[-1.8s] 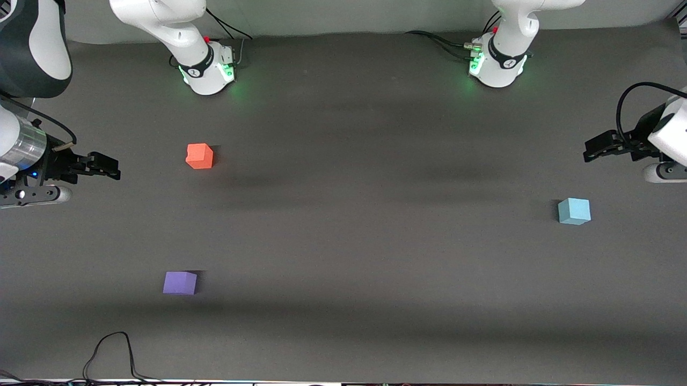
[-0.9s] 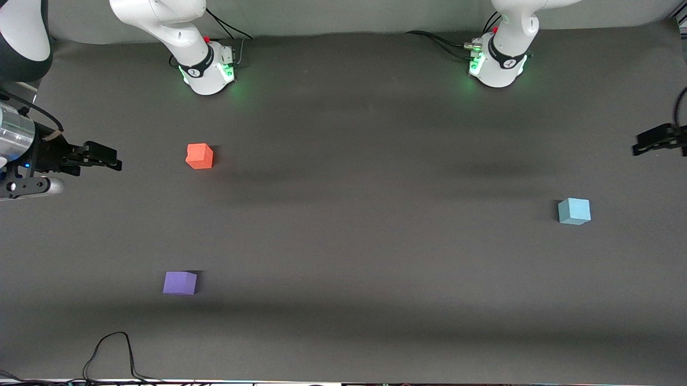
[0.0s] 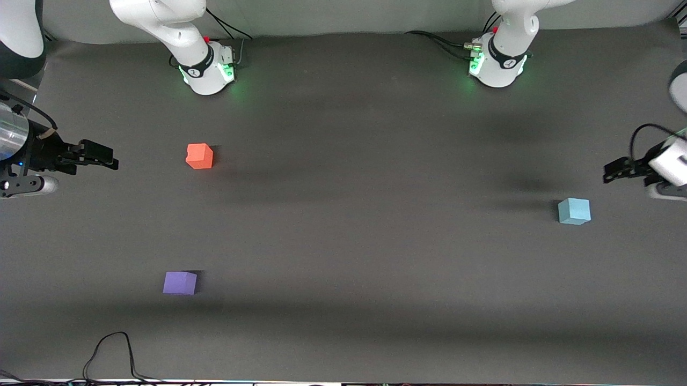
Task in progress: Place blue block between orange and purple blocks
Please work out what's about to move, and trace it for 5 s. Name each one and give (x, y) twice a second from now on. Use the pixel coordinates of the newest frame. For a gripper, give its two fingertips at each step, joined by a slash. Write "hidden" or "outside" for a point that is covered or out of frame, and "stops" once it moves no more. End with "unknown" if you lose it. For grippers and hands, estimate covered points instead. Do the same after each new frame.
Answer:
light blue block: (574, 211) (574, 211) (574, 211) (577, 212) (535, 199) hidden hidden hidden hidden (328, 187) (328, 187)
robot's left gripper: (605, 181)/(643, 184) (569, 209)/(601, 213) (560, 216)/(586, 219) (570, 217)/(588, 219) (571, 203)/(593, 203) (434, 200)/(454, 196) (338, 190)/(354, 186) (321, 190)/(336, 188) (313, 195)/(341, 191) (372, 220)/(405, 211) (520, 208)/(559, 203)
robot's right gripper: (78, 171)/(116, 166) (82, 174)/(120, 168) (87, 179)/(124, 173) (89, 183)/(127, 177) (94, 185)/(131, 178) (96, 186)/(133, 179) (97, 186)/(134, 180) (105, 187)/(141, 180) (111, 186)/(147, 179) (129, 177)/(165, 169) (225, 137)/(263, 130)

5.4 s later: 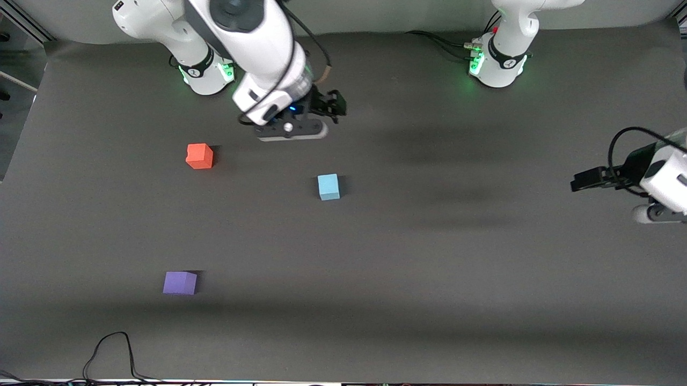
light blue block: (328, 187) (328, 187) (328, 187) (328, 187) (328, 187) (324, 193) (306, 184) (239, 184) (188, 195) (158, 207) (146, 217)
robot's left gripper: (573, 188)/(614, 186) (593, 167)/(637, 166) (590, 167)/(635, 165) (591, 165)/(636, 164) (592, 163)/(637, 161) (590, 162)/(635, 162) stops
robot's right gripper: (294, 122)/(333, 119) (302, 160)/(337, 156) (306, 175)/(335, 171) (314, 177)/(342, 173) (314, 185)/(340, 182) (318, 191)/(334, 189) (298, 183)/(318, 182) (240, 176)/(262, 175) (93, 186)/(115, 184) (99, 194)/(118, 192) (144, 214)/(161, 213)

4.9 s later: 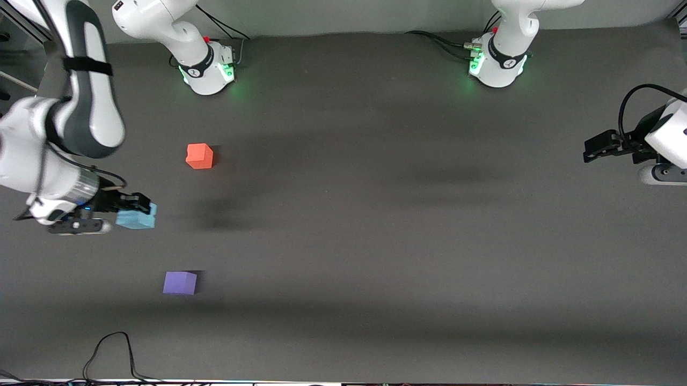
light blue block: (136, 216) (171, 222) (183, 226) (187, 228) (192, 226) stops
robot's right gripper: (131, 212)/(149, 211) (170, 220)/(185, 218) (178, 225)/(192, 224) (185, 226)/(198, 224) (186, 220)/(205, 219) (187, 223)/(214, 219) (161, 226)/(193, 217) (145, 217)/(185, 204) (126, 219)/(166, 207) (107, 203)/(147, 190) (107, 196)/(146, 182)

